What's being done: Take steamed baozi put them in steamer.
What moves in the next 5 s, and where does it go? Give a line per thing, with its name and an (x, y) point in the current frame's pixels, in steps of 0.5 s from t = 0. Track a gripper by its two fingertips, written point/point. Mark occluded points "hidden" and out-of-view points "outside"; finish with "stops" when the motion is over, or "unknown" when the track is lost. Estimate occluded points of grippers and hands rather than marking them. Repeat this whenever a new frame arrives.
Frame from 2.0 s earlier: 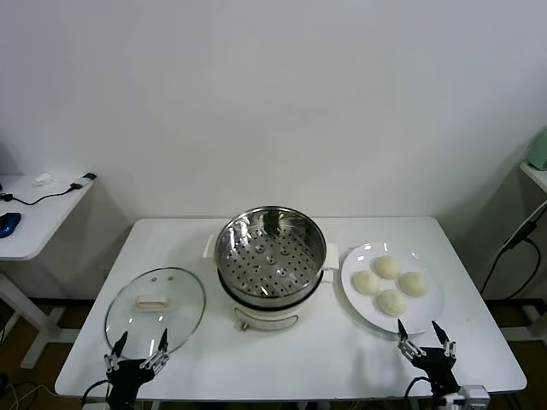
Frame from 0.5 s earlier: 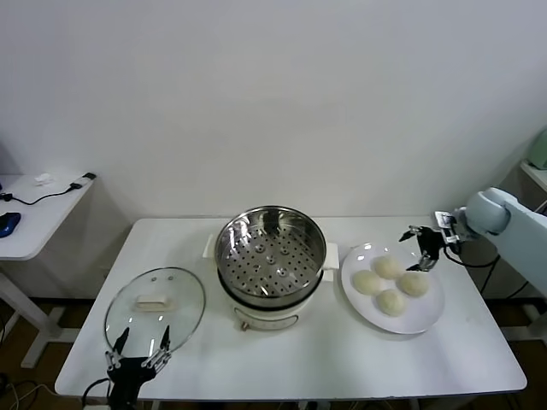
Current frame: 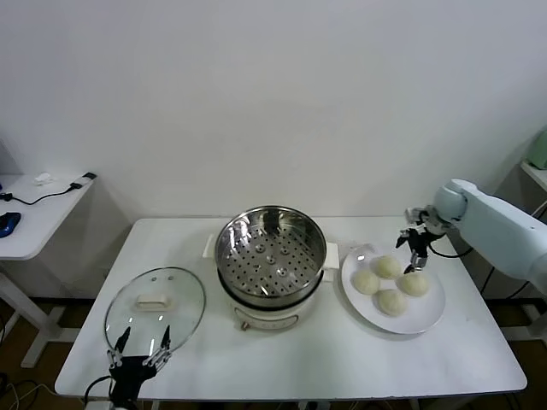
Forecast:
white baozi: (387, 267) (387, 267) (376, 237) (360, 215) (324, 224) (287, 234) (271, 237) stops
robot's right gripper: (397, 249)/(403, 274) (389, 255)/(393, 278) (387, 244)/(390, 260) (325, 188)/(337, 205) (275, 222)/(296, 230) (267, 231)/(287, 236) (261, 231)/(288, 237) (278, 196)/(306, 211) (365, 208)/(380, 235) (381, 254)/(387, 283) (374, 266)/(376, 293)

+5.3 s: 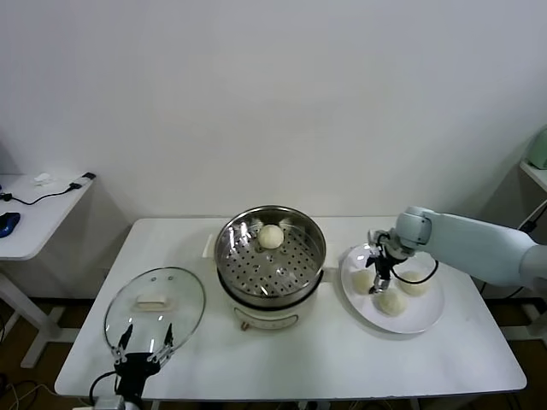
white baozi: (366, 282) (365, 276) (343, 226) (289, 217) (251, 242) (243, 254) stops
robot's right gripper: (371, 266)/(372, 291) (370, 263)/(372, 283) (352, 201)/(354, 222) (274, 208)/(276, 232) (252, 237)/(252, 260) (247, 240)/(248, 267) (274, 214)/(279, 243) (377, 239)/(387, 269) (406, 277)/(413, 307) (396, 287)/(400, 316) (394, 287)/(398, 309)

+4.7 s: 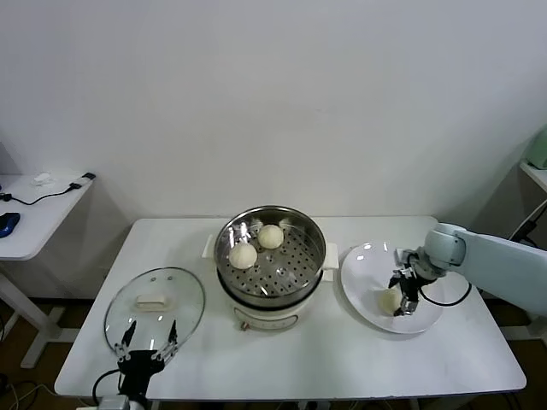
white baozi: (391, 302) (391, 285) (335, 218) (288, 251) (272, 270) (263, 283) stops
robot's right gripper: (394, 288)/(398, 315) (391, 265)/(397, 287) (322, 200)/(339, 220) (270, 249)/(295, 260) (255, 277)/(282, 283) (247, 277)/(280, 285) (290, 218)/(320, 237) (391, 215)/(406, 243) (422, 254)/(429, 281) (418, 270)/(423, 297) (416, 272)/(420, 295)

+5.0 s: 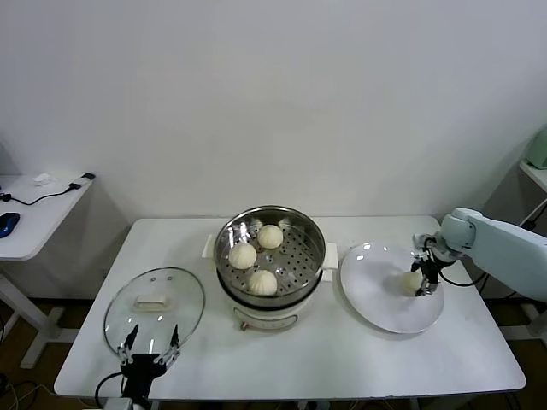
white baozi: (414, 284) (366, 261) (318, 238) (298, 235) (297, 245) (296, 256) stops
robot's left gripper: (136, 326)/(174, 325) (138, 323)/(176, 323) (132, 319)/(170, 318) (130, 319)/(168, 318) (129, 319)/(168, 318) (125, 318)/(165, 317) (124, 311)/(163, 310) (124, 303)/(162, 305) (102, 297)/(142, 302) (119, 297)/(142, 311) (138, 293)/(150, 309)
robot's right gripper: (416, 272)/(420, 295) (398, 238)/(401, 259) (317, 210)/(319, 233) (299, 239)/(300, 262) (300, 244)/(302, 270) (296, 228)/(298, 257) (320, 167)/(303, 191) (394, 197)/(367, 209) (420, 271)/(390, 277) (431, 297)/(400, 299) (436, 306)/(404, 307)

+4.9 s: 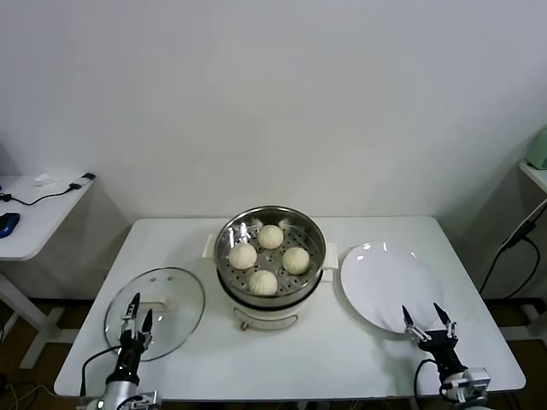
glass lid with white handle: (155, 313) (155, 313) (155, 313) (145, 301) (129, 280) (160, 258) (217, 248) (258, 245) (278, 246) (272, 250) (270, 251)
robot's left gripper: (137, 296)/(150, 311) (138, 285)/(147, 302) (138, 288)/(143, 298) (137, 293)/(138, 294) (113, 268)/(114, 269) (133, 228)/(135, 230) (195, 222)/(197, 225) (246, 217)/(247, 219) (263, 220)/(263, 222) (258, 224)/(258, 226) (257, 226)/(257, 228)
robot's right gripper: (436, 304)/(404, 306) (437, 309)/(405, 310) (434, 310)/(402, 311) (433, 310)/(401, 312) (438, 306)/(405, 307) (431, 303)/(397, 305) (422, 301)/(389, 304) (425, 303)/(391, 306) (429, 306)/(395, 309) stops

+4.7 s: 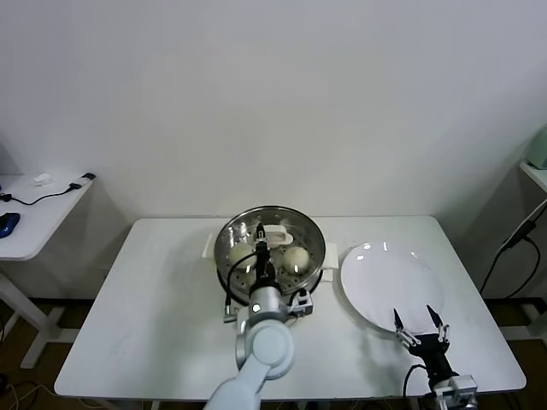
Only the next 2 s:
robot's left gripper: (257, 225)/(257, 227) (257, 225)/(258, 232) (257, 219)/(263, 241) (223, 215)/(253, 235) (141, 244)/(180, 249)
robot's right gripper: (429, 306)/(395, 309) (428, 307)/(394, 310) (423, 304)/(390, 308) (421, 298)/(388, 299) (425, 296)/(392, 295)

